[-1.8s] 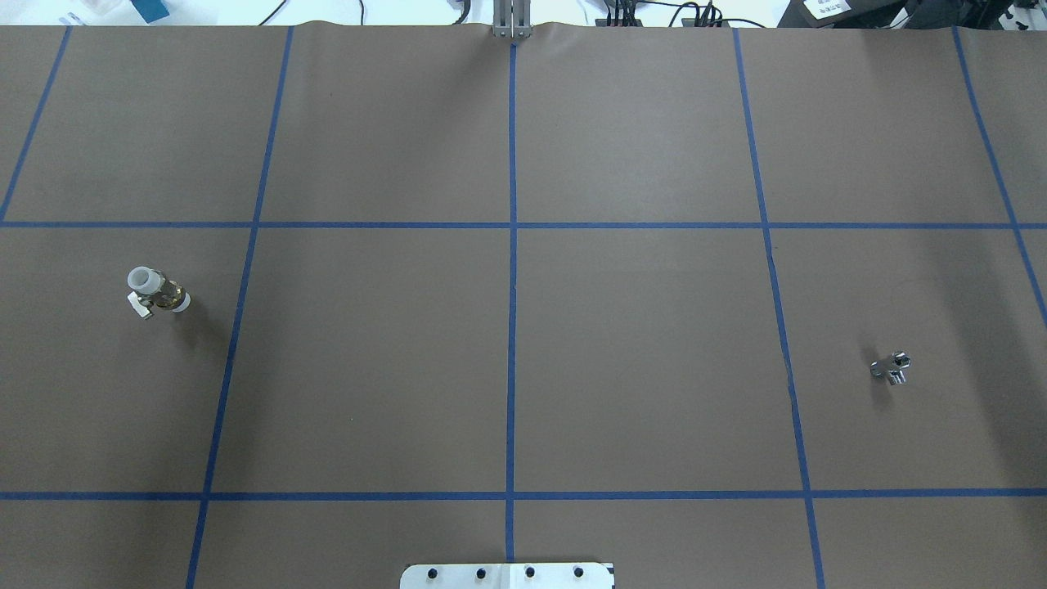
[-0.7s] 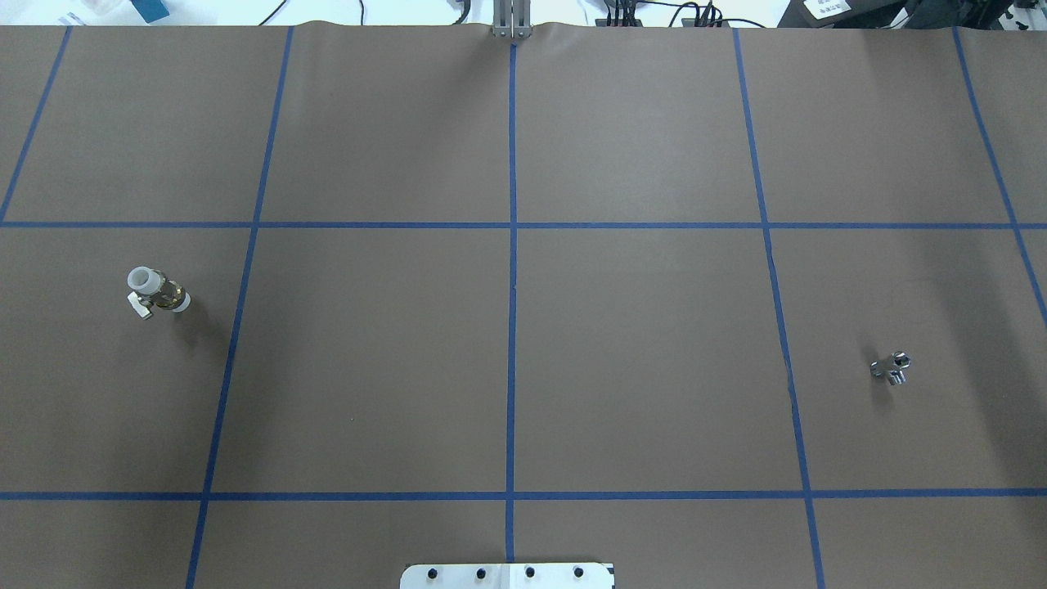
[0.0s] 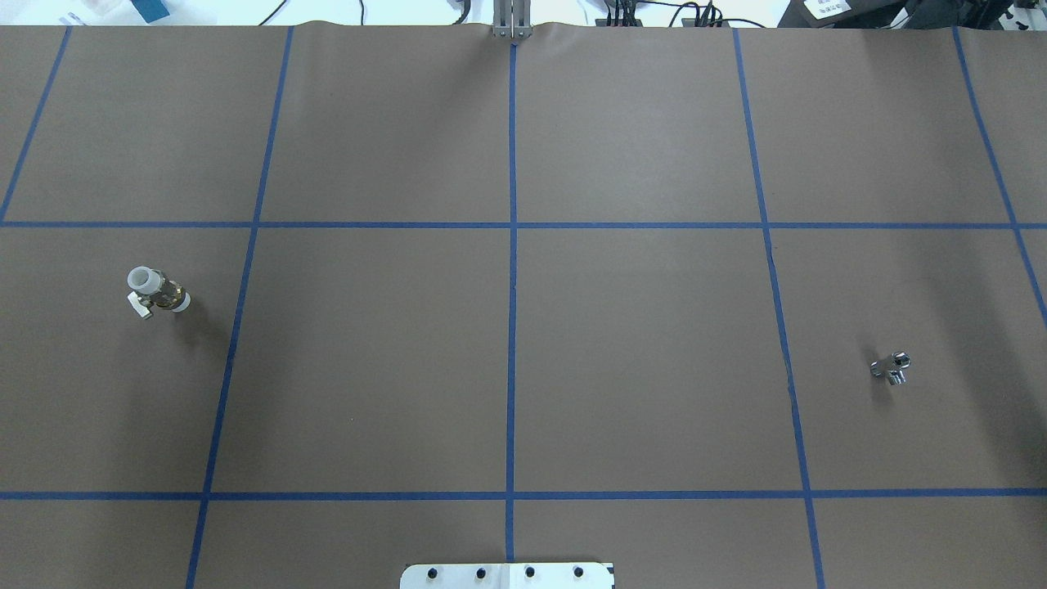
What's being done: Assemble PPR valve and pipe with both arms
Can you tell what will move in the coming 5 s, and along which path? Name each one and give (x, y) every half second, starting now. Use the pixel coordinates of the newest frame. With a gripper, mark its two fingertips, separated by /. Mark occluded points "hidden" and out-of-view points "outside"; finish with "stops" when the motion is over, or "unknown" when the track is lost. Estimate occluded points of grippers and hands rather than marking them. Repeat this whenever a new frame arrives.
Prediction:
white PPR valve with brass body: (159, 293) (159, 293) (159, 293) (159, 293) (159, 293) (159, 293) (170, 287) (261, 294) (387, 305) (475, 304) (501, 304)
robot's left gripper: outside outside/(36, 224) (86, 260)/(142, 275) (126, 283)/(182, 298) (135, 283)/(190, 299) (154, 286)/(187, 295) (157, 286)/(183, 293) (238, 273)/(268, 278) (388, 301)/(420, 302) (468, 303)/(498, 302) (496, 303)/(525, 302)

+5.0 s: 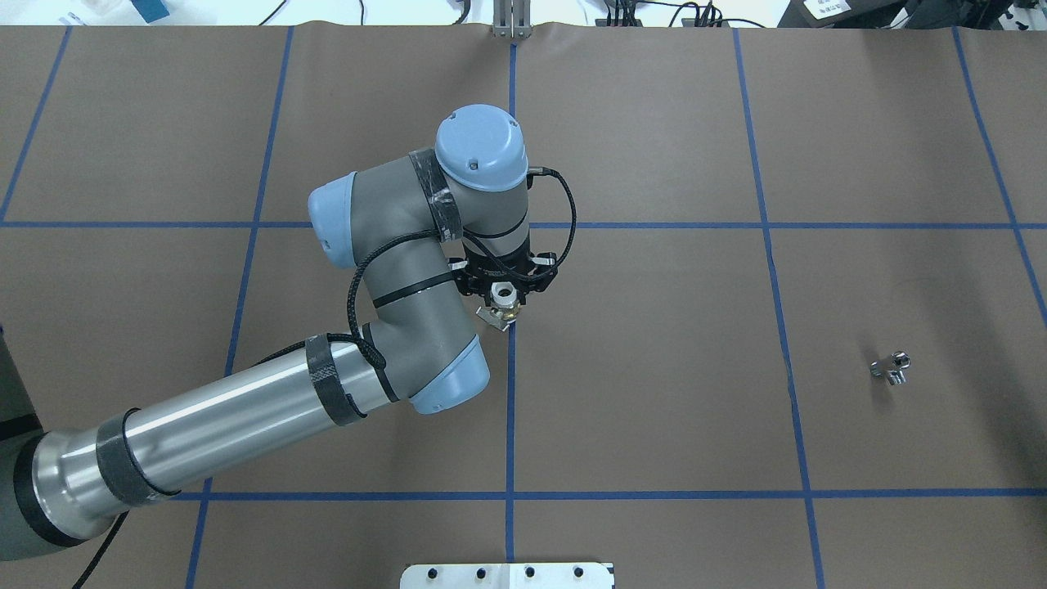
robot's left gripper: (495, 302)/(525, 302) (499, 302)/(528, 302) (485, 299)/(543, 298) (467, 281)/(532, 278) (341, 274)/(408, 277) (257, 272)/(323, 289) (241, 272)/(306, 291) stops
robot's right gripper: outside outside outside outside outside (962, 255)/(1026, 254) (925, 303)/(989, 299) (898, 326)/(963, 326) (880, 349)/(944, 347) (883, 362)/(936, 360) (888, 372)/(923, 369)

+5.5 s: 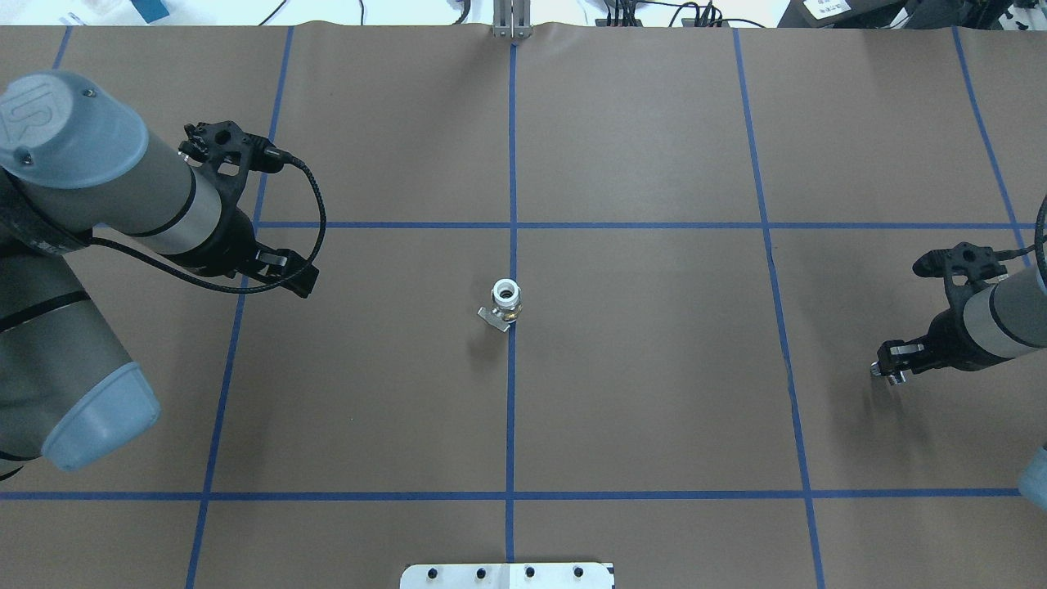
small chrome pipe fitting: (890, 368) (886, 356) (834, 308) (744, 266) (650, 262) (576, 263) (502, 263) hidden hidden hidden hidden
robot's left gripper: (244, 272)/(309, 291) (240, 271)/(306, 289) (173, 237)/(238, 258) (39, 176)/(101, 212) outside outside outside stops
robot's right gripper: (892, 376)/(924, 374) (892, 364)/(911, 363) (836, 310)/(854, 311) (735, 254)/(756, 257) (642, 262)/(663, 268) (556, 274)/(577, 281) (490, 265)/(510, 272) (485, 265)/(503, 271) (493, 271)/(511, 278) (496, 278)/(514, 285) (499, 287)/(517, 293)

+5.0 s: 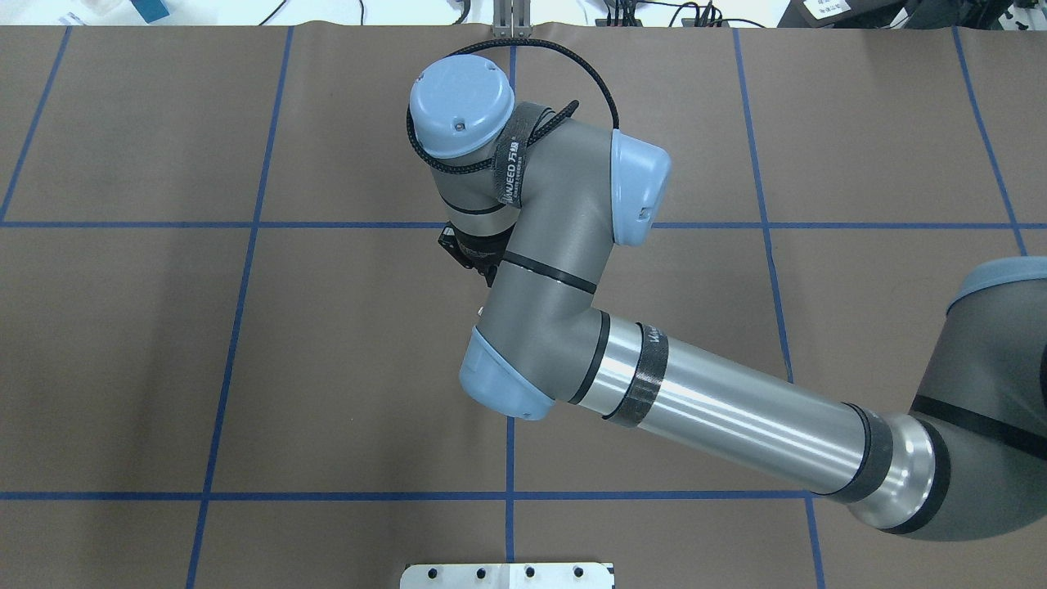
robot's right gripper: (499, 287)/(517, 293) (497, 286)/(515, 292) (497, 288)/(516, 294) (496, 291)/(514, 298) (499, 292)/(517, 297) (501, 294)/(519, 299) (492, 291)/(525, 301) (485, 287)/(531, 301) (504, 217)/(571, 234) (669, 141)/(743, 146) (842, 132)/(918, 124)

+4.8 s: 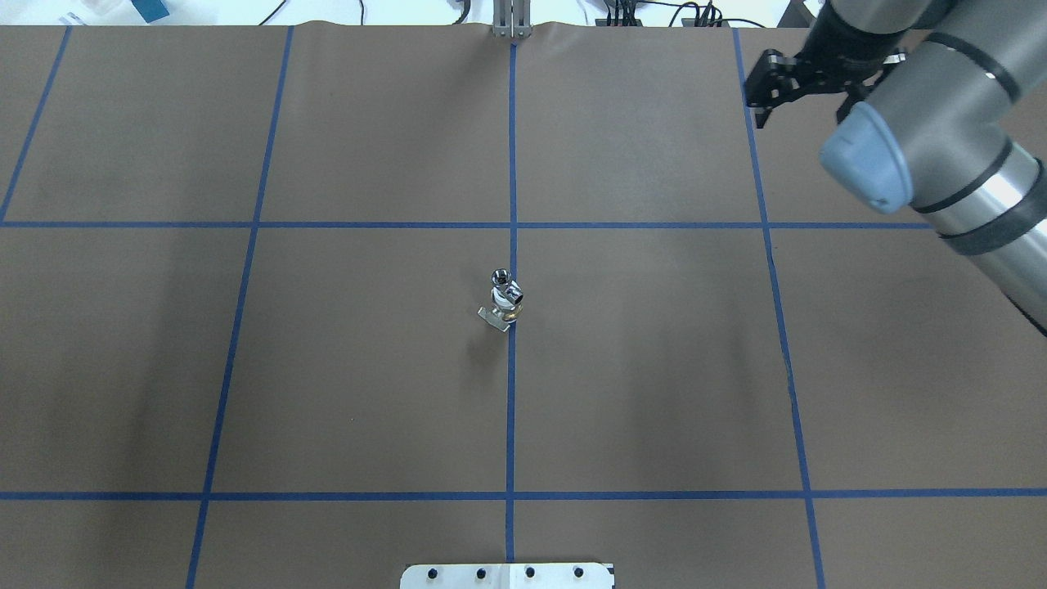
robot's right gripper: (792, 127)/(868, 123) (969, 151)/(1045, 135) outside outside outside stops

